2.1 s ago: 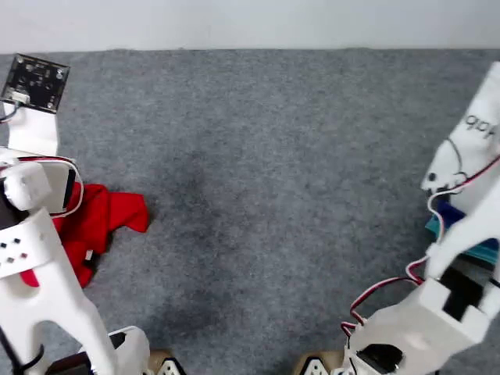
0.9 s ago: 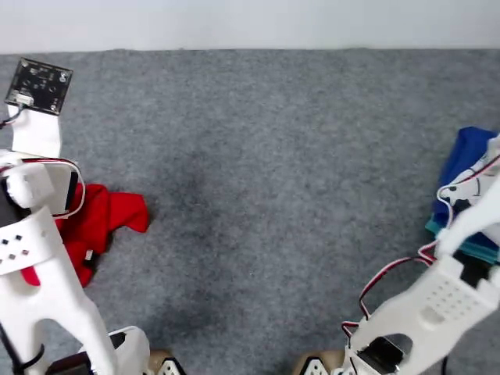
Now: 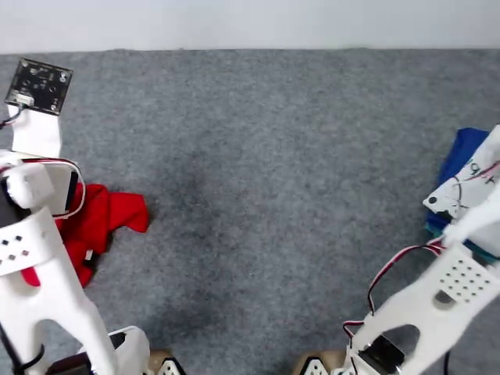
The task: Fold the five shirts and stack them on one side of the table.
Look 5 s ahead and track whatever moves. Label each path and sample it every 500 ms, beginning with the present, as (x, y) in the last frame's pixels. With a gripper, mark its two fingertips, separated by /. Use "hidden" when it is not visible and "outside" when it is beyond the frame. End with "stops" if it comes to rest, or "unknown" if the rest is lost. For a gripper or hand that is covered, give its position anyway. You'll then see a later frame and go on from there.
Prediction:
red shirt: (69, 228) (69, 228) (69, 228) (71, 223) (90, 214) (165, 205) (186, 207) (194, 212) stops
left gripper: (66, 223)/(47, 220) (48, 223)/(27, 219) (68, 246)/(36, 238) (71, 236)/(49, 231) (86, 212)/(79, 210) (202, 196)/(196, 193) (197, 178)/(181, 175) (163, 161)/(134, 157) (112, 180)/(79, 177) (94, 186)/(60, 184) (91, 189)/(57, 186)
right gripper: outside outside (454, 215)/(478, 218) (428, 234)/(459, 237) (420, 254)/(453, 255) (418, 257)/(450, 259) (373, 270)/(403, 264) (319, 286)/(345, 271) (284, 290)/(310, 273) (281, 282)/(303, 263) (286, 270)/(302, 256)

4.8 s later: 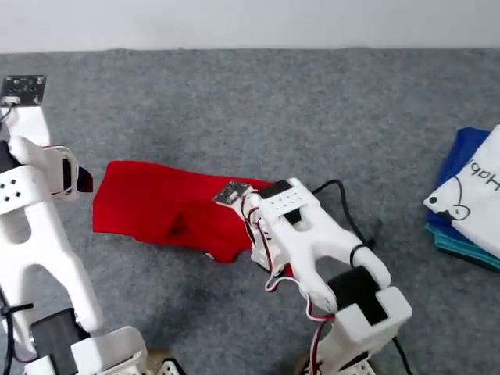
red shirt: (195, 213) (198, 213) (199, 211) (199, 211) (200, 211) (201, 210) (199, 213) (195, 170) (210, 170) (220, 195) (225, 228)
left gripper: (92, 186)/(58, 184) (90, 194)/(56, 189) (114, 228)/(83, 216) (126, 229)/(95, 218) (127, 228)/(105, 220) (120, 225)/(114, 222) (97, 205)/(91, 200) (58, 177)/(50, 172) (30, 146)/(22, 141) (53, 198)/(46, 192) (99, 284)/(92, 276)
right gripper: (281, 273)/(302, 256) (292, 264)/(303, 255) (297, 247)/(303, 242) (297, 247)/(303, 242) (297, 247)/(303, 242) (297, 247)/(303, 242) (316, 219)/(322, 214) (342, 144)/(350, 138) (360, 119)/(368, 112) (344, 138)/(351, 132) (312, 177)/(318, 172)

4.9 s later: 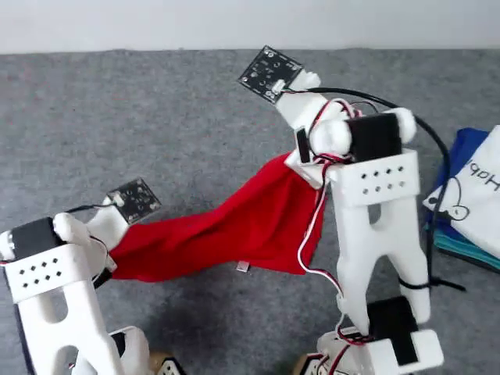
red shirt: (225, 228) (223, 229) (216, 234) (212, 237) (211, 237) (211, 237) (216, 225) (213, 199) (210, 176) (205, 165) (205, 182)
left gripper: (98, 283)/(92, 277) (100, 288)/(89, 273) (100, 281)/(82, 260) (132, 297)/(119, 268) (161, 314)/(155, 282) (166, 307)/(162, 295) (153, 272)/(150, 266) (85, 183)/(80, 177) (31, 112)/(23, 106) outside outside
right gripper: (312, 177)/(319, 172) (311, 177)/(317, 172) (312, 177)/(318, 172) (310, 177)/(316, 172) (307, 177)/(313, 172) (309, 177)/(316, 172) (322, 169)/(328, 164) (327, 124)/(334, 118) (346, 88)/(354, 80) (418, 93)/(426, 77) (425, 94)/(432, 82)

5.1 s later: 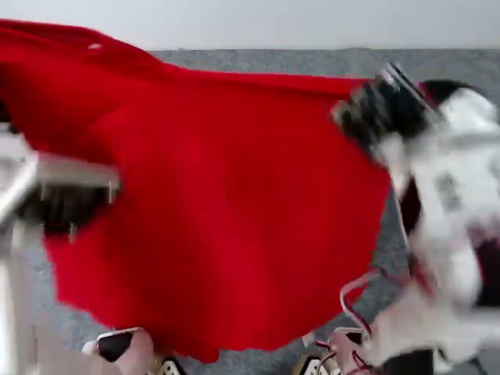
red shirt: (206, 189) (254, 253) (254, 254) (254, 254) (253, 249) (249, 223) (244, 197) (240, 180) (236, 198) (233, 216) (231, 227)
left gripper: outside (62, 105)/(55, 98) (122, 136)/(111, 125) (181, 167)/(167, 152) (222, 185)/(207, 168) (190, 151)/(178, 138) (158, 118)/(149, 109) (132, 99)/(126, 94) (131, 139)/(125, 134) (129, 179)/(124, 173) (126, 219)/(122, 213)
right gripper: (417, 94)/(425, 84) (350, 127)/(356, 122) (357, 138)/(363, 134) (364, 150)/(371, 145) (370, 156)/(376, 151) (366, 136)/(372, 132) (362, 117)/(369, 112) (359, 108)/(365, 103) (357, 141)/(363, 137) (355, 174)/(362, 170) (357, 213)/(363, 208)

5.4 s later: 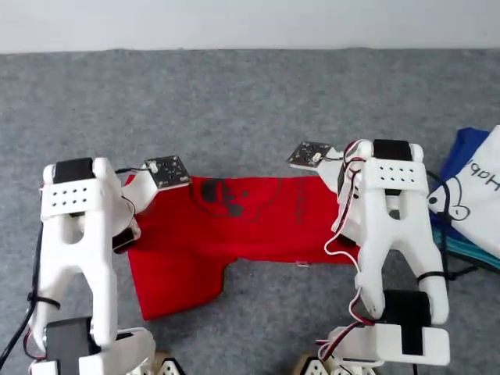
red shirt: (231, 233) (230, 221) (234, 194) (233, 208) (232, 221) (231, 226) stops
left gripper: (123, 250)/(120, 244) (119, 195)/(114, 190) (123, 142)/(117, 138) (128, 179)/(123, 174) (133, 216)/(129, 210) (127, 231)/(123, 225) (118, 241)/(115, 234) (114, 248)/(108, 236) (103, 248)/(88, 226) (91, 256)/(68, 234) (74, 270)/(48, 257)
right gripper: (359, 247)/(366, 242) (359, 195)/(366, 191) (355, 128)/(361, 123) (354, 172)/(360, 168) (353, 216)/(360, 213) (353, 231)/(359, 228) (353, 239)/(360, 236) (352, 242)/(366, 237) (349, 225)/(372, 215) (338, 204)/(361, 191) (325, 192)/(348, 180)

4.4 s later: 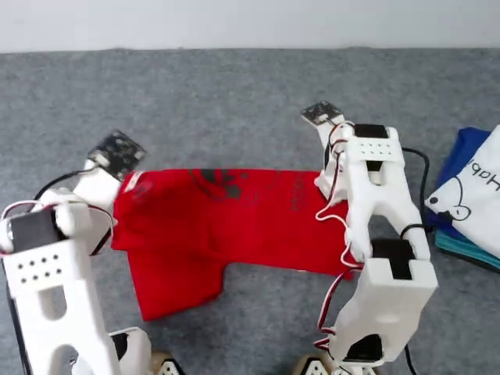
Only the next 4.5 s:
left gripper: (94, 253)/(72, 230) (78, 267)/(52, 252) (61, 281)/(32, 274) (45, 295)/(12, 297) (24, 309)/(4, 315) (16, 314)/(0, 322) stops
right gripper: (341, 206)/(364, 194) (328, 194)/(351, 182) (315, 182)/(337, 171) (302, 170)/(323, 159) (230, 211)/(245, 197) (206, 224)/(219, 210) (204, 222)/(216, 208) (171, 227)/(182, 213) (172, 216)/(183, 202) (163, 218)/(173, 204)

